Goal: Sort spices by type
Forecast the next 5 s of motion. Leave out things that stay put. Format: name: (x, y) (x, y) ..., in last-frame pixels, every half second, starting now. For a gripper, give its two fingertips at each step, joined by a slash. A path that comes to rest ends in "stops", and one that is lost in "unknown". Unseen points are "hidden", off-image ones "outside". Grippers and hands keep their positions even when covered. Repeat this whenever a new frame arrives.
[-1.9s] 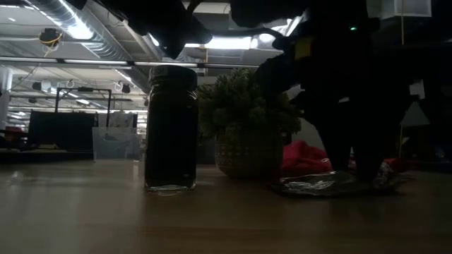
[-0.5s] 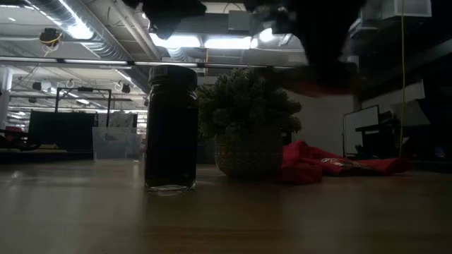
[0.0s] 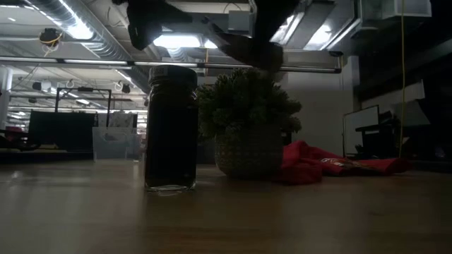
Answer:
silver foil spice packet: (246, 48) (227, 45) (208, 43) (158, 40) (71, 30) hidden hidden hidden hidden hidden hidden
robot's left gripper: (191, 19)/outside (194, 32)/(197, 12) (188, 36)/(189, 34) (160, 33)/(160, 33) outside outside outside outside outside outside outside
robot's right gripper: (253, 53)/(253, 53) (226, 44)/(227, 44) (215, 39)/(215, 39) (203, 33)/(209, 36) (235, 26)/(234, 31) (251, 28)/(248, 31) (253, 32)/(250, 34) (254, 32)/(251, 34) (260, 34)/(256, 35) stops

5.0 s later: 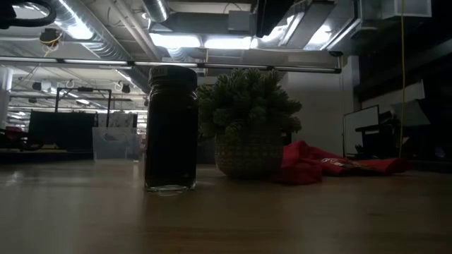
robot's left gripper: outside outside outside outside outside outside outside (127, 71)/(124, 59) (125, 115)/(118, 109) (127, 129)/(119, 127) (145, 130)/(131, 117)
robot's right gripper: (263, 35)/(259, 36) (275, 38)/(268, 39) (275, 38)/(268, 39) (274, 38)/(268, 39) (276, 32)/(269, 34) (280, 13)/(274, 17) outside outside outside outside/(334, 5) (349, 4)/(340, 16)

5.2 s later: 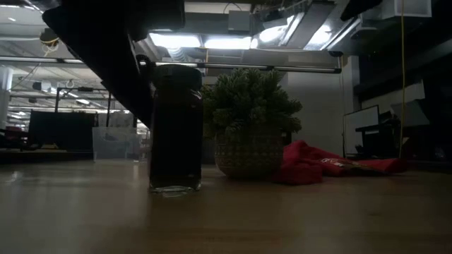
dark glass spice jar: (177, 130) (180, 130) (184, 130) (189, 115) (196, 92) (203, 68) (201, 82) (198, 96) (196, 110) (191, 132) (189, 138)
robot's left gripper: (154, 124)/(142, 106) (183, 108)/(184, 87) (192, 106)/(192, 98) (209, 60)/(213, 39) (221, 1)/outside (200, 63)/(208, 60) (195, 98)/(203, 98) (201, 92)/(209, 92) (194, 97)/(202, 97) (189, 114)/(197, 114) (184, 121)/(194, 121)
robot's right gripper: (350, 8)/(341, 19) (351, 25)/(343, 34) (361, 58)/(352, 64) (352, 65)/(344, 71) (352, 69)/(344, 74) (347, 64)/(339, 71) (347, 64)/(339, 70) (347, 64)/(339, 71) (347, 64)/(339, 71) (347, 65)/(340, 71) (347, 76)/(339, 80)

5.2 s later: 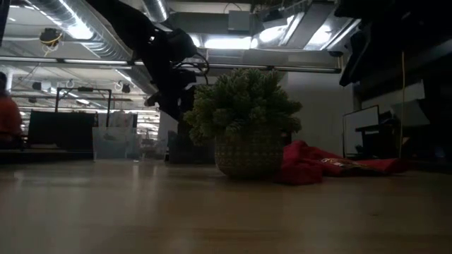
red-brown seasoning packet: (346, 165) (346, 165) (346, 165) (346, 165) (346, 165) (345, 165) (344, 165) (342, 161) (339, 147) (333, 130) (327, 115)
robot's left gripper: (184, 122)/(193, 122) (181, 130)/(194, 130) (176, 107)/(188, 106) (170, 90)/(179, 87) (168, 90)/(177, 88) (167, 91)/(176, 88) (167, 91)/(176, 88) (167, 91)/(176, 88) (175, 87)/(183, 83) (187, 76)/(195, 70) (216, 43)/(218, 30)
robot's right gripper: (348, 82)/(340, 85) (351, 84)/(342, 87) (356, 87)/(347, 90) (365, 133)/(354, 126) (369, 170)/(357, 155) (361, 173)/(352, 159) (363, 171)/(362, 170) (358, 164)/(358, 164) (347, 130)/(347, 130) (338, 104)/(338, 104) (329, 84)/(329, 84)

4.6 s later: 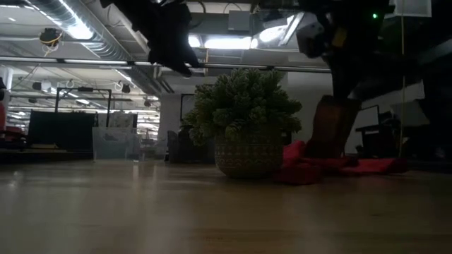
red-brown seasoning packet: (332, 128) (326, 113) (305, 87) (297, 79) (290, 77) (288, 75) (262, 60) (213, 33) hidden hidden hidden
robot's left gripper: (190, 74)/(197, 67) (218, 42)/(220, 28) (248, 49)/(252, 39) (277, 47)/(285, 39) (276, 66)/(286, 60) (282, 63)/(282, 63) (266, 54)/(266, 54) (194, 6)/(194, 6) outside outside outside
robot's right gripper: (337, 100)/(337, 100) (328, 82)/(328, 82) (306, 57)/(306, 57) (294, 50)/(294, 50) (291, 49)/(291, 49) (290, 49)/(290, 49) (287, 51)/(283, 46) (293, 54)/(287, 47) (269, 42)/(265, 45) outside outside

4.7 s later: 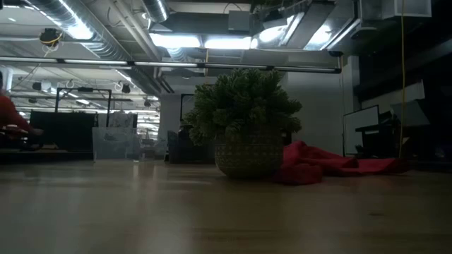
robot's left gripper: outside outside outside outside outside outside outside (117, 14)/(119, 6) (120, 24)/(123, 16) (122, 28)/(127, 20) (129, 38)/(134, 33)
robot's right gripper: outside outside outside outside outside outside outside (291, 31)/(281, 40) (290, 70)/(287, 73) (283, 99)/(282, 101) (270, 111)/(261, 114)

